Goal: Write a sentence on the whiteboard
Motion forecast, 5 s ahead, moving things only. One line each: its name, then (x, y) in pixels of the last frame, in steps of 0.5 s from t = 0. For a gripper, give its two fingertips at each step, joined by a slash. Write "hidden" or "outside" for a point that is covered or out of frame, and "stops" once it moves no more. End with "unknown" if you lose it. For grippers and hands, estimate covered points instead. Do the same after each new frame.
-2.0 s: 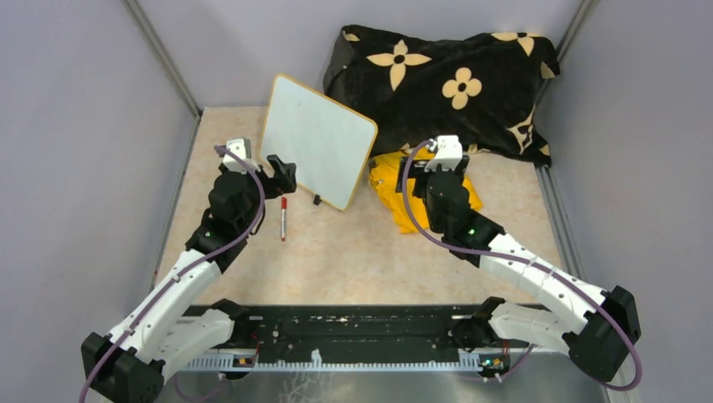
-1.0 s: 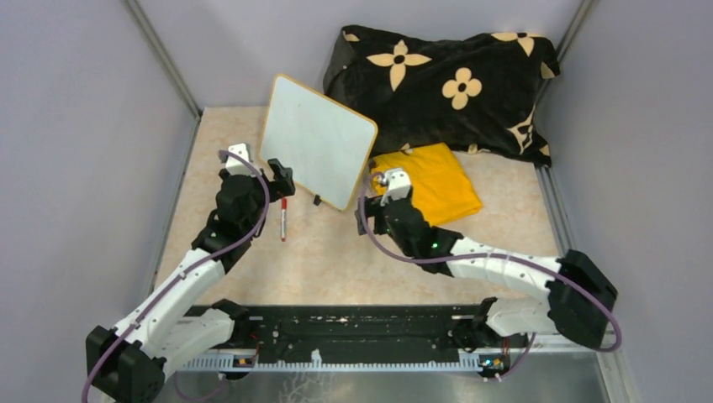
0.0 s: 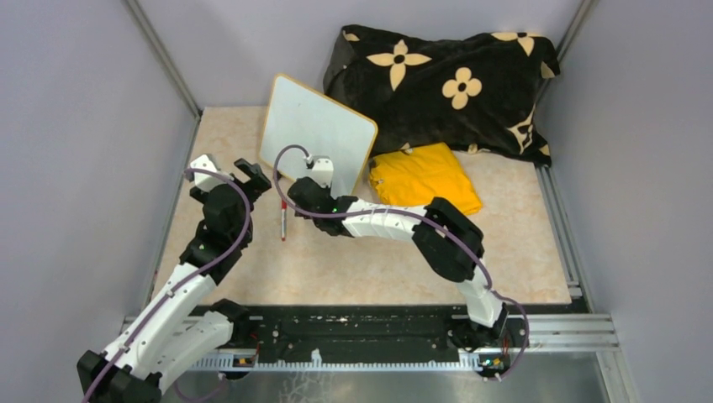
yellow-framed whiteboard: (316, 143) (316, 143) (316, 142) (316, 141) (317, 140) (320, 141) (332, 156) (343, 174) (356, 198) (377, 212) (380, 215)
robot's left gripper: (227, 182)/(255, 164) (221, 185)/(248, 165) (213, 189)/(238, 166) (212, 191)/(237, 167) (213, 191)/(237, 167) (214, 191)/(239, 167) (217, 191)/(242, 168) (221, 190)/(246, 168) (227, 190)/(252, 169) (229, 190)/(255, 170) (232, 188)/(258, 169)
robot's right gripper: (299, 204)/(312, 203) (300, 206)/(320, 207) (306, 204)/(322, 206) (309, 202)/(321, 204) (317, 200)/(323, 201) (328, 203)/(332, 204) (350, 217)/(354, 217) (360, 235)/(364, 235) (376, 263)/(380, 263) (400, 271)/(404, 271) (407, 266)/(412, 266)

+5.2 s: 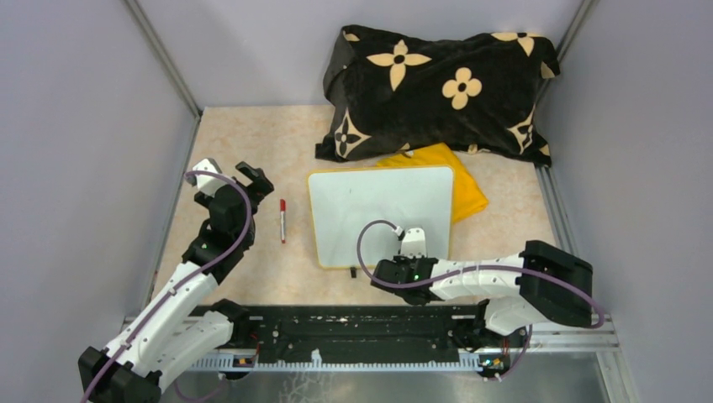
yellow-framed whiteboard: (382, 217) (373, 216) (363, 214) (353, 213) stops
robot's left gripper: (232, 188)/(259, 169) (235, 187)/(262, 169) (236, 187)/(263, 169) (234, 187)/(261, 169) (230, 187)/(257, 168) (226, 188)/(253, 168) (218, 188)/(247, 169) (236, 201)/(262, 184) (254, 206)/(280, 194) (269, 209)/(295, 200) (272, 214)/(298, 206)
robot's right gripper: (411, 270)/(416, 270) (405, 268)/(409, 267) (397, 263)/(401, 262) (392, 260)/(396, 259) (391, 261)/(395, 259) (384, 270)/(402, 262) (376, 259)/(395, 249) (378, 249)/(396, 237) (384, 247)/(402, 234) (387, 244)/(406, 232) (388, 242)/(407, 231)

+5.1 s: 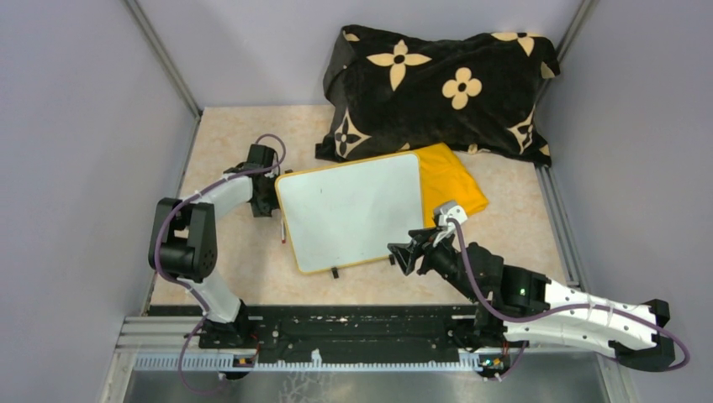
white marker pen: (283, 220) (283, 220) (278, 223) (273, 225) (271, 226) (270, 226) (266, 229) (247, 209) (241, 149) (278, 137) (292, 159)
red marker cap: hidden hidden hidden hidden hidden hidden hidden hidden hidden (270, 109) (281, 131)
robot's left gripper: (272, 214)/(298, 206) (268, 214)/(293, 208) (261, 213)/(283, 208) (255, 214)/(271, 210) (261, 216)/(274, 212) (264, 215)/(270, 213) (265, 214)/(265, 214) (242, 194)/(242, 194) (221, 121)/(221, 121) (270, 113)/(270, 113) (288, 139)/(288, 139)
robot's right gripper: (389, 243)/(408, 231) (388, 243)/(407, 231) (389, 243)/(408, 231) (392, 242)/(411, 231) (392, 242)/(411, 231) (392, 242)/(411, 231) (395, 240)/(414, 229) (392, 242)/(411, 231) (381, 234)/(400, 220) (344, 221)/(363, 202) (311, 194)/(327, 176)

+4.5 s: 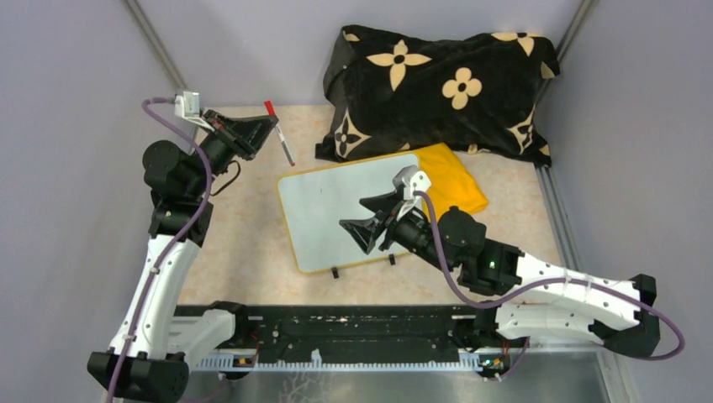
white marker pen: (281, 136) (293, 161) (302, 179) (304, 185) (308, 189) (312, 193) (313, 195) (328, 208) (357, 204) (380, 210) (393, 212)
red marker cap: (270, 109) (282, 133) (291, 151) (294, 158) (296, 162) (299, 166) (300, 167) (300, 164) (267, 143) hidden hidden
robot's left gripper: (273, 116)/(273, 116) (289, 141)/(289, 141) (296, 160)/(296, 160) (297, 166)/(297, 166) (301, 164)/(300, 182) (306, 165)/(304, 175) (306, 169)/(306, 169) (308, 167)/(308, 167) (276, 139)/(276, 139) (246, 186)/(246, 186) (256, 214)/(256, 214)
robot's right gripper: (341, 218)/(360, 199) (309, 193)/(325, 175) (294, 190)/(306, 173) (292, 191)/(294, 189) (298, 198)/(299, 197) (304, 200)/(305, 199) (305, 200)/(306, 199) (319, 210)/(320, 208) (347, 208)/(348, 206) (376, 209)/(377, 208) (387, 216)/(388, 215)

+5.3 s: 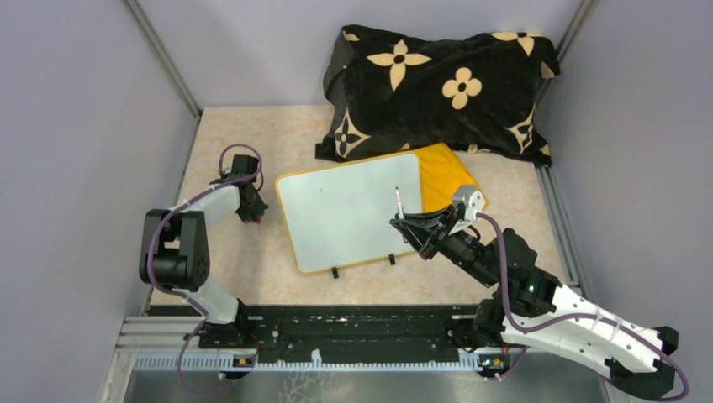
white marker pen: (401, 214) (400, 215) (399, 215) (394, 215) (378, 211) (364, 207) (352, 208) (342, 214) (340, 215) (340, 212) (333, 192)
robot's left gripper: (256, 218)/(256, 218) (255, 215)/(257, 214) (254, 213)/(262, 208) (226, 183)/(250, 164) (252, 122)/(277, 125) (321, 155)/(329, 180) (327, 171)/(328, 204) (336, 187)/(333, 208) (337, 200)/(337, 202) (337, 200)/(337, 201) (326, 176)/(326, 177)
robot's right gripper: (393, 216)/(394, 214) (392, 216)/(393, 214) (391, 216)/(392, 214) (388, 217)/(390, 216) (371, 212)/(373, 211) (355, 211)/(357, 209) (344, 208)/(346, 206) (335, 217)/(336, 215) (334, 219)/(335, 217) (332, 222)/(336, 215) (341, 213)/(362, 186)

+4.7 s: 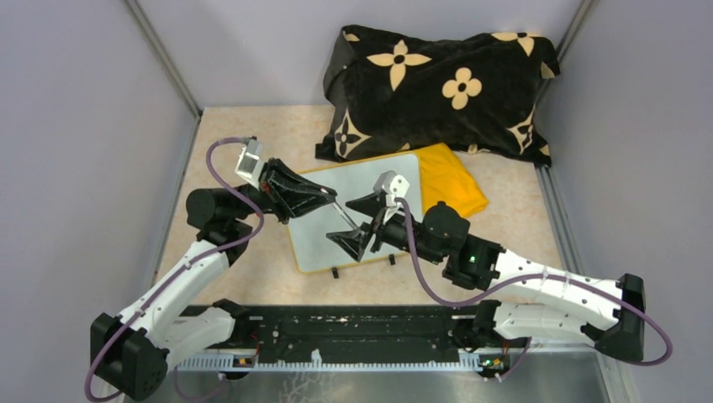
white marker pen: (341, 210) (326, 178) (307, 153) (298, 143) (300, 141) (303, 140) (305, 138) (307, 139) (307, 139) (312, 141) (354, 157)
robot's left gripper: (335, 193)/(335, 195) (311, 159)/(311, 160) (285, 134)/(285, 135) (274, 127)/(273, 128) (276, 125)/(275, 126) (280, 124)/(279, 124) (283, 123)/(282, 123) (286, 124)/(285, 124) (288, 124)/(287, 125) (288, 124)/(284, 127) (262, 132)/(263, 142)
robot's right gripper: (327, 232)/(345, 204) (355, 199)/(375, 175) (332, 181)/(343, 158) (317, 154)/(322, 140) (308, 147)/(312, 139) (305, 143)/(307, 138) (305, 138)/(307, 135) (306, 137)/(308, 134) (306, 136)/(308, 134) (306, 136)/(307, 134) (348, 151)/(350, 149)

